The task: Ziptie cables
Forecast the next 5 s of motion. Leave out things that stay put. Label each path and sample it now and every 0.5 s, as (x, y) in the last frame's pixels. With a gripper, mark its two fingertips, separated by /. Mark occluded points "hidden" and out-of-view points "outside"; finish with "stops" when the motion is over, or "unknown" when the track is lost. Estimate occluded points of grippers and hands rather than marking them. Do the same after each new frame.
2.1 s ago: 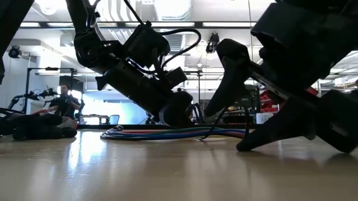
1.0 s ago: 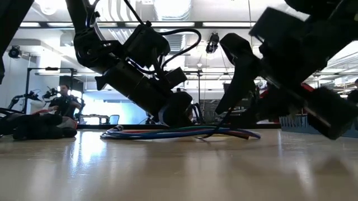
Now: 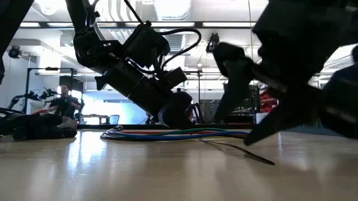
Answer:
black zip tie: (230, 146) (230, 147) (227, 148) (222, 147) (213, 126) (205, 121) (189, 133) (187, 143) (194, 147) (200, 148) (185, 147)
left gripper: (190, 130)/(188, 128) (190, 130)/(188, 128) (190, 130)/(188, 128) (190, 130)/(188, 128) (190, 130)/(188, 128) (190, 130)/(188, 128) (190, 130)/(188, 128) (190, 130)/(188, 128) (189, 130)/(186, 128) (188, 131)/(182, 128) (186, 131)/(177, 128)
right gripper: (216, 121)/(246, 143) (215, 128)/(260, 150) (208, 128)/(252, 152) (203, 127)/(244, 156) (200, 124)/(236, 155) (201, 108)/(223, 141) (192, 95)/(213, 125) (188, 94)/(213, 118) (181, 113)/(209, 133) (180, 128)/(207, 145) (189, 130)/(214, 138)

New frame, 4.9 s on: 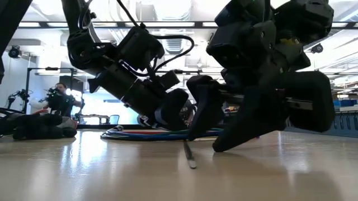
black zip tie: (187, 147) (177, 147) (187, 146) (188, 145) (189, 143) (194, 143) (214, 151) (224, 157) (218, 155) (234, 152) (227, 148)
left gripper: (186, 131)/(177, 128) (185, 131)/(176, 128) (185, 128)/(175, 126) (191, 118)/(184, 117) (198, 108)/(193, 107) (201, 102)/(199, 102) (193, 111)/(190, 111) (186, 119)/(184, 118) (185, 122)/(183, 121) (180, 126)/(178, 126) (178, 128)/(176, 128)
right gripper: (190, 138)/(215, 149) (187, 96)/(211, 96) (187, 93)/(191, 94) (199, 99)/(203, 100) (211, 104)/(215, 107) (219, 110)/(222, 113) (207, 116)/(210, 118) (199, 118)/(204, 120) (211, 119)/(233, 126) (212, 136)/(256, 152) (201, 139)/(241, 156)

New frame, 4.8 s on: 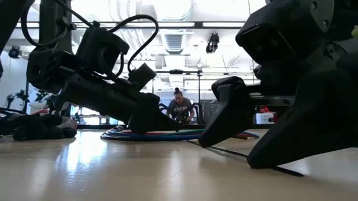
black zip tie: (232, 153) (219, 141) (229, 150) (230, 152) (230, 152) (230, 146) (231, 139) (232, 148) (231, 134) (221, 116) (206, 96)
right gripper: (201, 144)/(251, 164) (200, 131)/(225, 145) (228, 137)/(315, 164) (226, 140)/(314, 171) (216, 142)/(290, 174) (220, 141)/(290, 172) (229, 133)/(305, 167) (229, 128)/(317, 165) (221, 119)/(298, 169) (211, 102)/(270, 157) (201, 80)/(237, 134)

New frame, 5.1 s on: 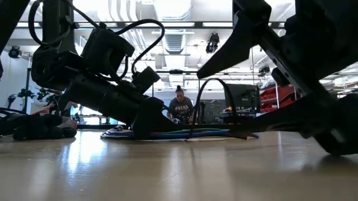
black zip tie: (202, 92) (230, 149) (229, 151) (222, 142) (201, 104) (197, 96) (195, 97) (178, 115) (162, 133) (172, 145) (208, 148)
left gripper: (181, 130)/(179, 130) (181, 130)/(179, 130) (181, 130)/(179, 130) (181, 130)/(179, 130) (181, 130)/(179, 130) (181, 130)/(179, 130) (181, 130)/(179, 130) (187, 126)/(185, 126) (193, 122)/(191, 122) (193, 123)/(191, 123) (185, 130)/(183, 129)
right gripper: (199, 76)/(230, 130) (194, 75)/(224, 128) (207, 92)/(275, 135) (211, 117)/(286, 172) (200, 93)/(239, 144) (198, 83)/(220, 127) (201, 89)/(215, 120) (201, 84)/(219, 117) (202, 78)/(224, 114) (201, 83)/(226, 114) (195, 102)/(224, 126)

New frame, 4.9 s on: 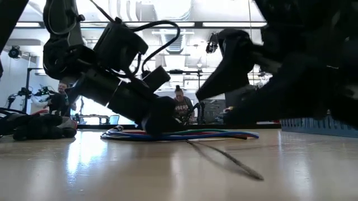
black zip tie: (210, 148) (198, 150) (190, 150) (187, 139) (183, 118) (179, 106) (178, 104) (177, 107) (173, 111) (167, 116) (160, 115)
right gripper: (197, 97)/(224, 119) (186, 121)/(223, 152) (178, 138)/(218, 170) (175, 133)/(207, 168) (175, 112)/(201, 154) (174, 102)/(193, 141) (167, 106)/(181, 136) (167, 110)/(175, 127) (169, 113)/(173, 123) (164, 115)/(169, 125) (158, 114)/(162, 122)

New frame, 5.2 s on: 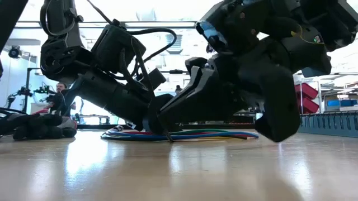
black zip tie: (158, 113) (171, 116) (184, 120) (188, 128) (190, 144) (232, 151) (227, 151) (222, 151) (220, 152) (219, 153) (219, 155)
left gripper: (181, 130)/(179, 130) (184, 116)/(182, 115) (186, 102)/(184, 101) (187, 95)/(185, 93) (182, 102)/(180, 101) (169, 122)/(167, 121) stops
right gripper: (157, 113)/(159, 118) (174, 108)/(176, 112) (192, 103)/(193, 107) (201, 97)/(202, 101) (194, 90)/(197, 93) (182, 86)/(191, 91) (193, 111)/(227, 123) (204, 135)/(263, 156) (206, 143)/(279, 170) (205, 145)/(278, 171) (208, 151)/(276, 170)

